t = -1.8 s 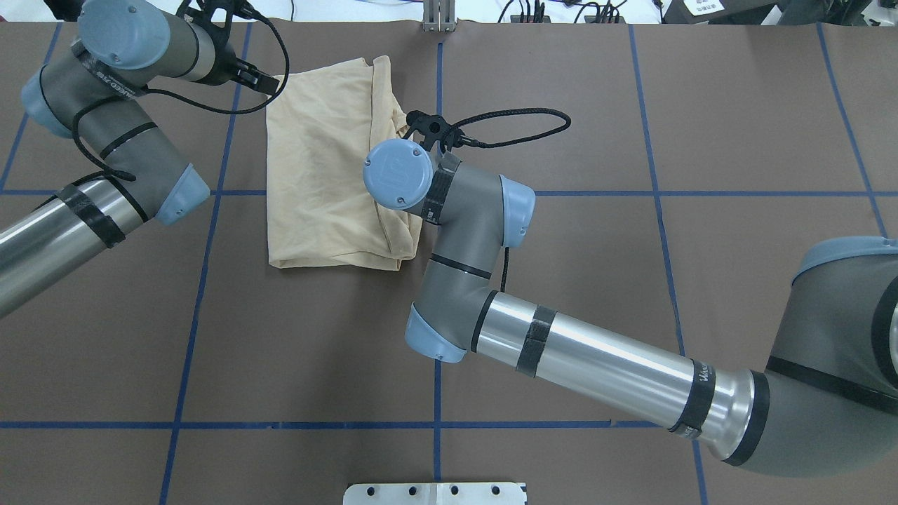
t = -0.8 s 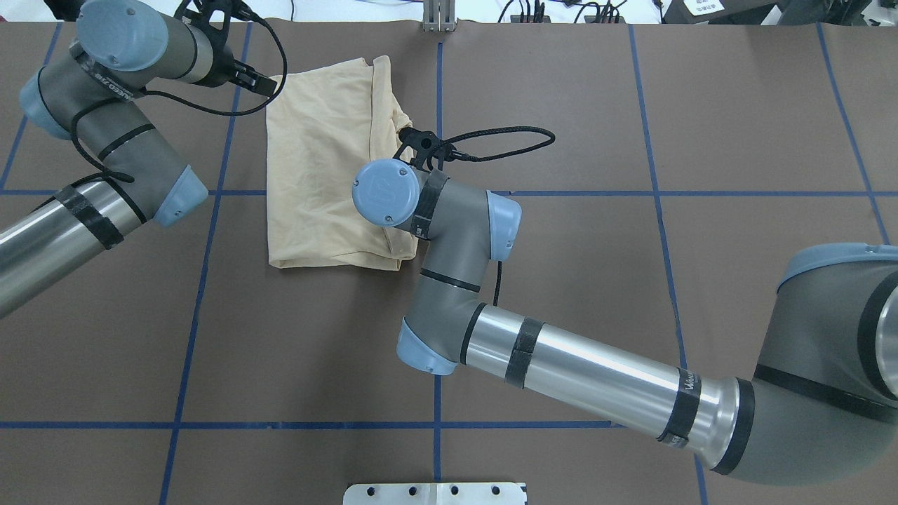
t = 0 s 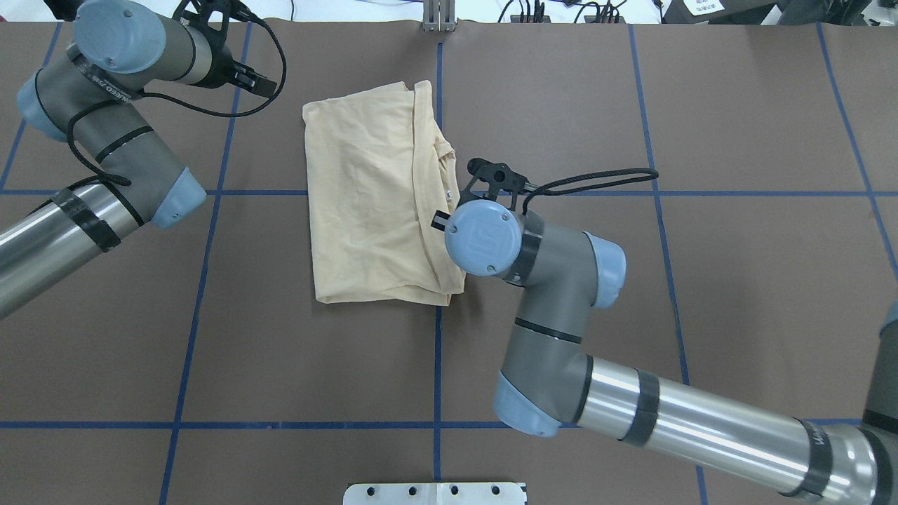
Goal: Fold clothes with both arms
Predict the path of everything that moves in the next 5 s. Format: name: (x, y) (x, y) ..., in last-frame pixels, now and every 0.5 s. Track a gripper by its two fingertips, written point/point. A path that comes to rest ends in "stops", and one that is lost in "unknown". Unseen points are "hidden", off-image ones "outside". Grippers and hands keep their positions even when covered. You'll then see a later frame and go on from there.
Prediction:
cream folded garment: (380, 196) (404, 217) (410, 221) (413, 224) (415, 226) stops
robot's left gripper: (227, 63)/(272, 87) (222, 67)/(267, 91) (224, 69)/(269, 93) (225, 70)/(269, 94) (225, 70)/(270, 94) (225, 70)/(270, 94) (225, 70)/(270, 95) (226, 71)/(270, 96) (227, 71)/(271, 96) (233, 75)/(278, 96) (279, 169)/(325, 176)
robot's right gripper: (466, 232)/(467, 232) (493, 267)/(494, 268) (490, 276)/(499, 278) (465, 230)/(507, 241) (441, 226)/(491, 235) (439, 240)/(487, 245) (445, 249)/(492, 245) (464, 248)/(511, 237) (549, 249)/(597, 234) (544, 240)/(598, 230) (497, 237)/(551, 242)

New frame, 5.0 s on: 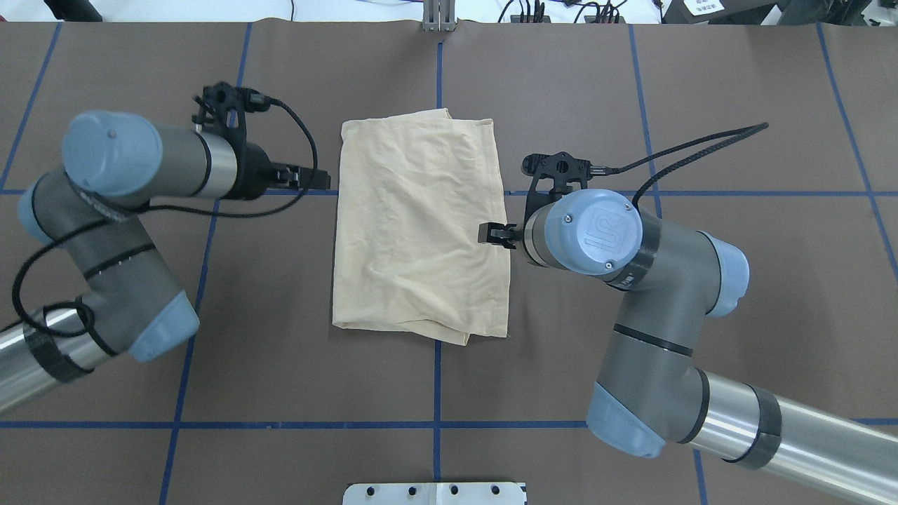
robot's left gripper: (282, 175)/(328, 181) (325, 278)/(368, 276) (335, 304)/(360, 302) (332, 317)/(357, 317) (339, 322)/(354, 322) (347, 322)/(348, 322) stops
robot's right gripper: (496, 237)/(551, 243) (501, 243)/(554, 252) (502, 245)/(555, 253) (503, 245)/(555, 253) (501, 248)/(554, 256) (488, 261)/(538, 278) (467, 291)/(511, 318) (456, 306)/(494, 333) (452, 307)/(484, 332) (454, 310)/(480, 330) (462, 316)/(465, 319)

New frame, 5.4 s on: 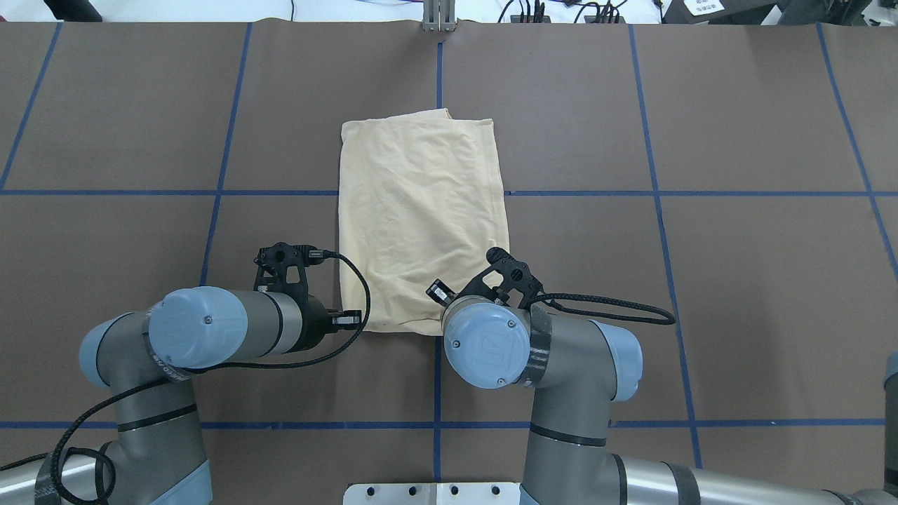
cream folded garment: (422, 227) (431, 275) (439, 312) (438, 294) (438, 280) (438, 276) (437, 271) stops
robot's left gripper: (351, 320)/(352, 320) (342, 355)/(343, 355) (341, 409)/(343, 409) (356, 326)/(358, 326) (348, 257)/(349, 257) (354, 248)/(355, 249) (354, 243)/(355, 243) (322, 204)/(360, 214) (286, 168)/(336, 185) (156, 110)/(205, 140) outside
robot's right gripper: (458, 307)/(461, 310) (476, 343)/(480, 346) (495, 376)/(499, 379) (486, 296)/(489, 299) (481, 251)/(485, 253) (471, 231)/(474, 233) (470, 210)/(475, 214) (435, 185)/(472, 206) (424, 189)/(476, 213) (554, 146)/(619, 155) (800, 128)/(871, 115)

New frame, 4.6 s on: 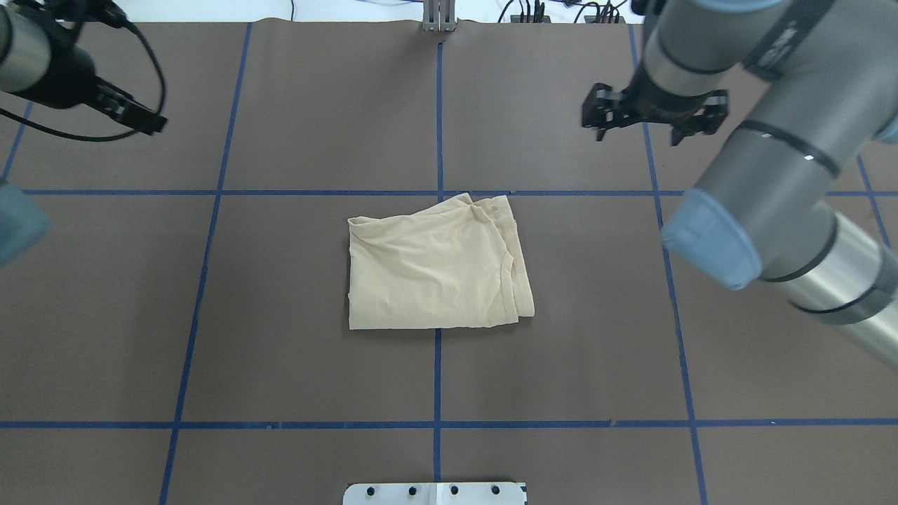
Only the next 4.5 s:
robot's left gripper: (107, 90)/(158, 123) outside outside outside outside outside stops
robot's right gripper: (601, 137)/(669, 141) (849, 133)/outside outside outside outside stops

